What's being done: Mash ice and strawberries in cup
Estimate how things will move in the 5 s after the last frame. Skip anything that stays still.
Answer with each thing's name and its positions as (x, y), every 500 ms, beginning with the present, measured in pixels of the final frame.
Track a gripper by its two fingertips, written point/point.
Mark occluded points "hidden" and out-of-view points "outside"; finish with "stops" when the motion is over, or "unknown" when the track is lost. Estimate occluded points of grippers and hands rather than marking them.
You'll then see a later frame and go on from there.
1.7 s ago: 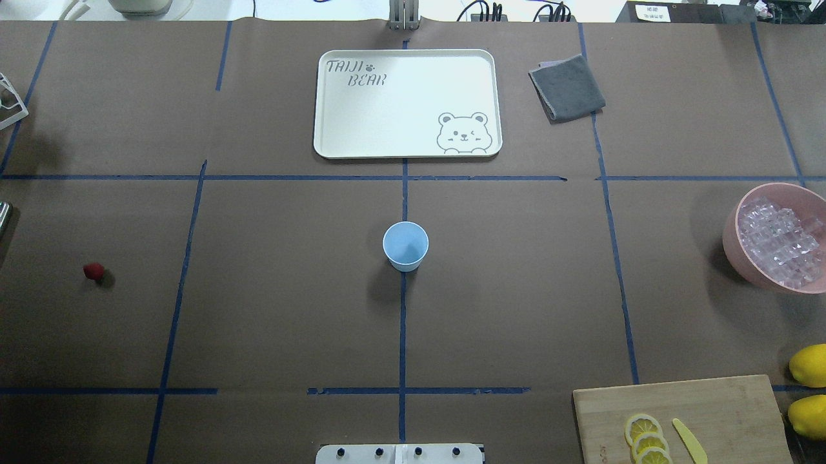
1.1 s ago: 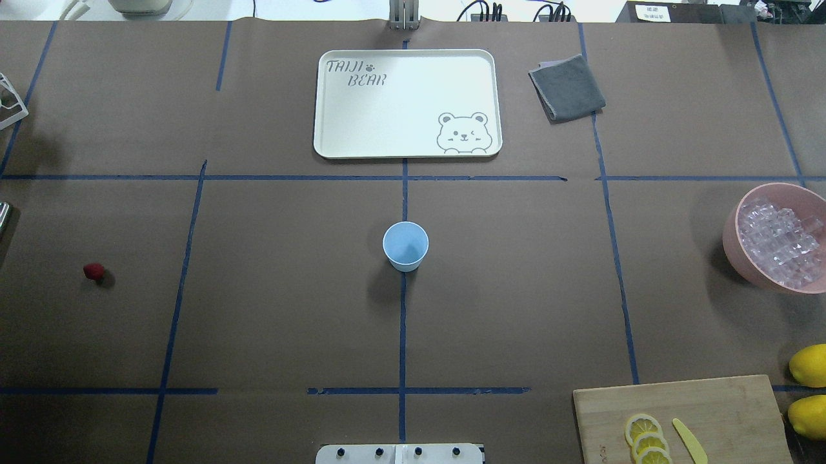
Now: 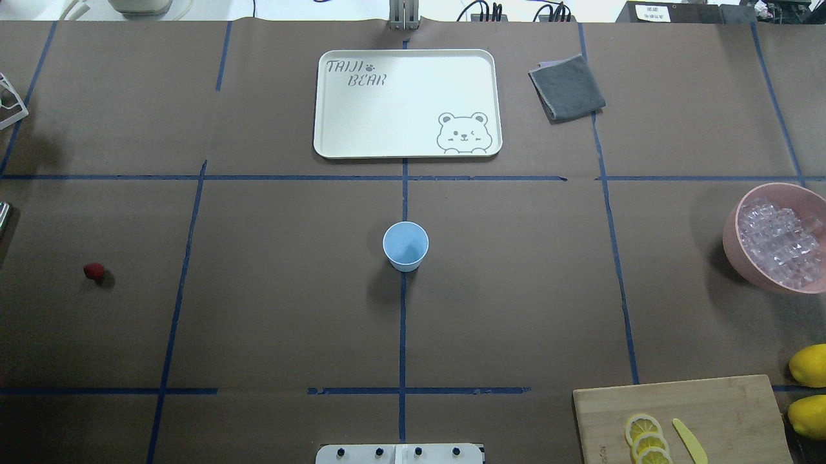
clear ice cube: (778, 258) (778, 258) (778, 258) (778, 258) (778, 258) (778, 258) (778, 258) (743, 230) (605, 242) (469, 257) (409, 247)
robot's right gripper: outside (800, 226)/outside (765, 236)/(813, 256) (765, 244)/(809, 263) (763, 247)/(806, 265) (766, 252)/(796, 265) (769, 254)/(785, 261) (741, 226)/(757, 234) (591, 228)/(607, 238) (444, 256)/(459, 266) (395, 244)/(409, 255)

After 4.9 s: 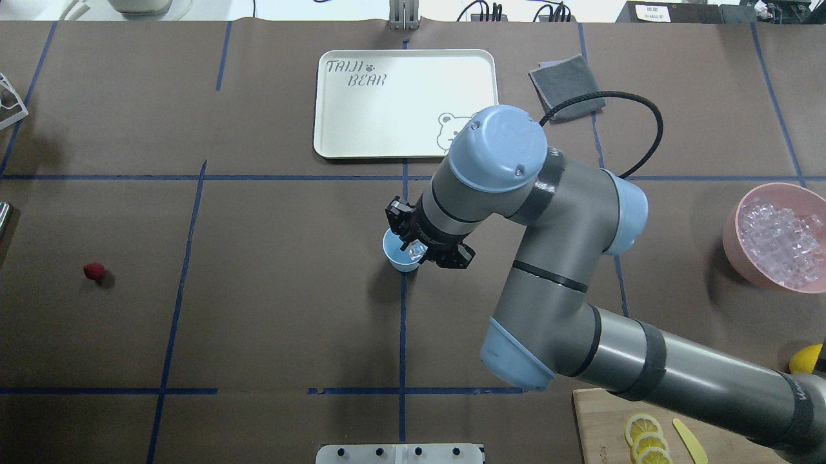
robot's right gripper: (398, 245)/(412, 256) (397, 241)/(411, 252) (394, 240)/(408, 251) (389, 234)/(414, 253) (434, 196)/(478, 230) (588, 198)/(638, 218) (737, 227)/(788, 222) (793, 237)/outside (803, 249)/outside (787, 258)/outside (785, 261)/(821, 243)

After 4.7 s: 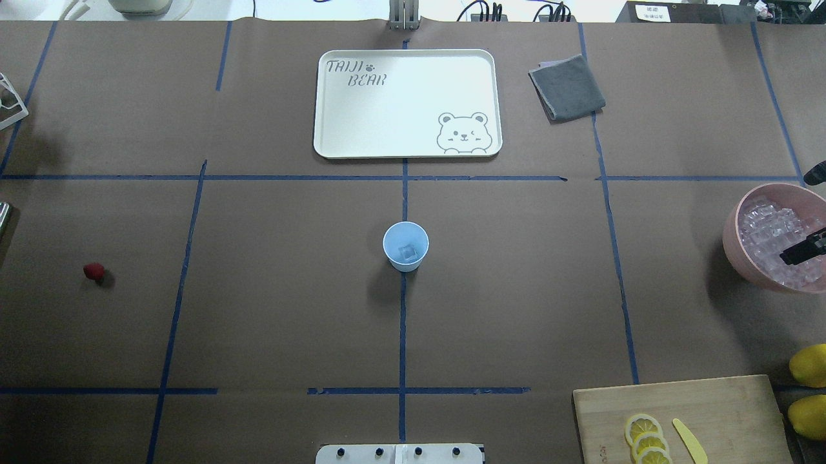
clear ice cube: (796, 255) (796, 255) (796, 255) (796, 247) (698, 241) (593, 236) (478, 229) (406, 223) (399, 235) (399, 249) (399, 252)
robot's right gripper: (785, 260)/(824, 240) (784, 259)/(816, 243) (791, 256)/(809, 247) (793, 247)/(804, 242) (740, 230)/(753, 229) (594, 231)/(606, 235) (459, 229)/(470, 237) (400, 223)/(410, 231) (392, 234)/(403, 243) (389, 233)/(412, 251) (451, 219)/(496, 249)

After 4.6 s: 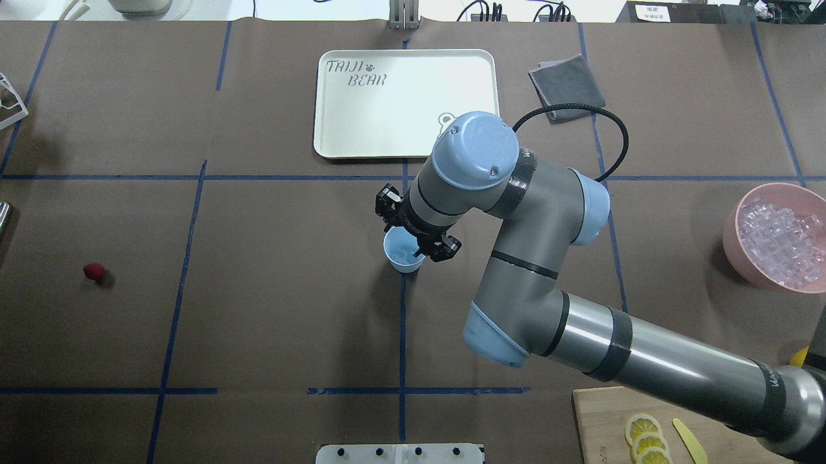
clear ice cube: (774, 237) hidden hidden hidden (774, 237) (774, 237) (774, 237) (774, 237) (751, 223) (721, 204) (602, 196)
robot's right gripper: (392, 231)/(417, 251) (479, 218)/(526, 245) (636, 209)/(687, 220) (753, 225)/(803, 216) (777, 237)/(823, 219) (769, 242)/(812, 224) (763, 242)/(797, 227) (764, 241)/(788, 229) (765, 236)/(775, 231) (716, 203)/(727, 202) (577, 197)/(588, 202)

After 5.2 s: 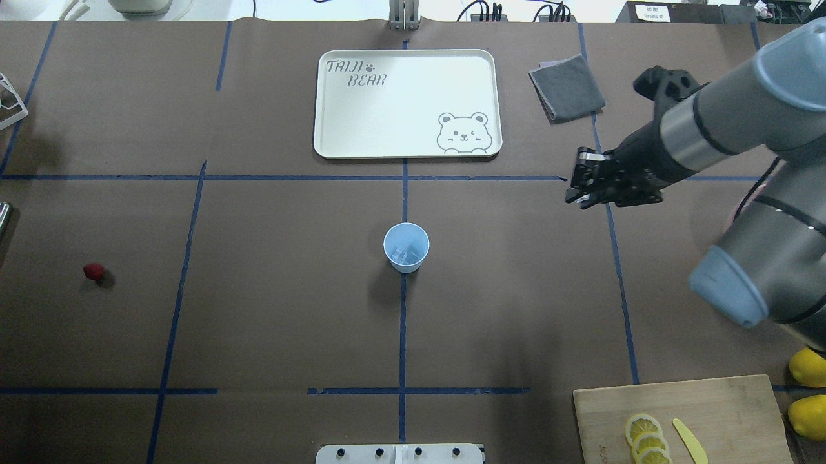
clear ice cube: (578, 198) (457, 230) (422, 242) (404, 250) stops
robot's left gripper: outside outside outside outside outside outside outside (18, 244)/(67, 242) (64, 256)/(112, 256) (79, 259)/(125, 259) (79, 260)/(125, 260)
robot's right gripper: (529, 208)/(541, 213) (422, 234)/(433, 241) (401, 248)/(412, 254) (396, 245)/(416, 257) (401, 227)/(435, 248) (532, 205)/(581, 228) (684, 210)/(734, 220) (772, 222)/(822, 221) (808, 221)/outside stops

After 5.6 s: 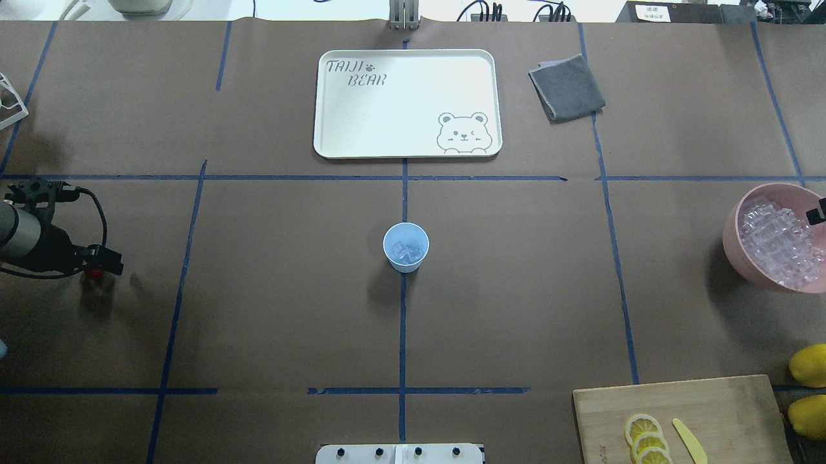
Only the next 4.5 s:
red strawberry: (94, 272) (103, 270) (116, 266) (221, 233) (313, 237) (396, 243) (399, 246) (401, 255) stops
robot's left gripper: (76, 263)/(121, 263) (85, 264)/(117, 264) (118, 256)/(134, 255) (215, 224)/(230, 220) (345, 230)/(360, 224) (394, 235)/(409, 230) (396, 237)/(413, 231) (387, 238)/(421, 227) (350, 222)/(384, 212) (199, 198)/(230, 196)
robot's right gripper: (810, 220)/outside (810, 219)/outside (809, 219)/outside (810, 220)/outside (814, 218)/outside (814, 216)/outside (814, 216)/outside (814, 216)/outside outside outside

